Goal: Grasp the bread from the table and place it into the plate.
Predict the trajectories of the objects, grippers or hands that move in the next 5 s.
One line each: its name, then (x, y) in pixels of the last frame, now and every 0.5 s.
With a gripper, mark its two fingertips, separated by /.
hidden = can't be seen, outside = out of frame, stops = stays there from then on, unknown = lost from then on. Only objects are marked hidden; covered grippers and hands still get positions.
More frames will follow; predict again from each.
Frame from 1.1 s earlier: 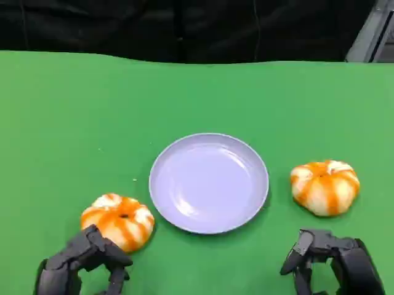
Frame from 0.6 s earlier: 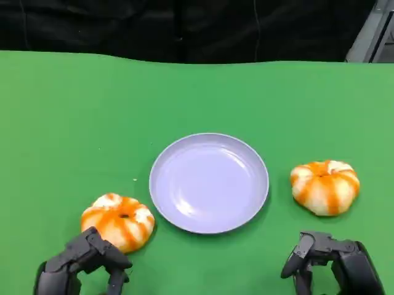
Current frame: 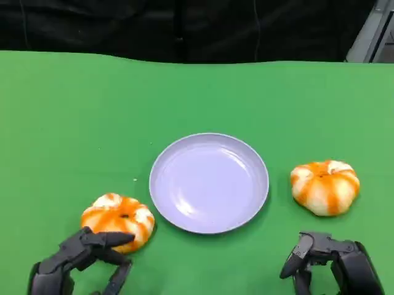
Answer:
orange striped bread: (118, 224) (118, 224) (118, 224) (118, 224) (117, 224) (117, 223) (111, 209) (119, 192) (140, 172) (164, 163) (178, 163)
left gripper: (130, 261)/(135, 237) (142, 264)/(130, 199) (134, 268)/(135, 197) (128, 267)/(139, 200) (126, 261)/(141, 200) (127, 250)/(142, 210) (119, 238)/(137, 203) (128, 223)/(146, 186) (147, 204)/(167, 165) (170, 192)/(189, 157) (185, 191)/(202, 159)

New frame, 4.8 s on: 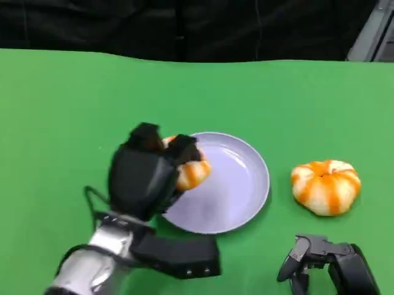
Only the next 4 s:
orange striped bread: (176, 163) (181, 163) (186, 166) (193, 180) (197, 188) stops
left gripper: (183, 191)/(201, 159) (188, 190)/(205, 159) (193, 192)/(209, 161) (196, 205)/(215, 159) (193, 211)/(219, 149) (182, 218)/(207, 154) (169, 230)/(185, 171) (155, 242)/(164, 188) (133, 246)/(144, 215)

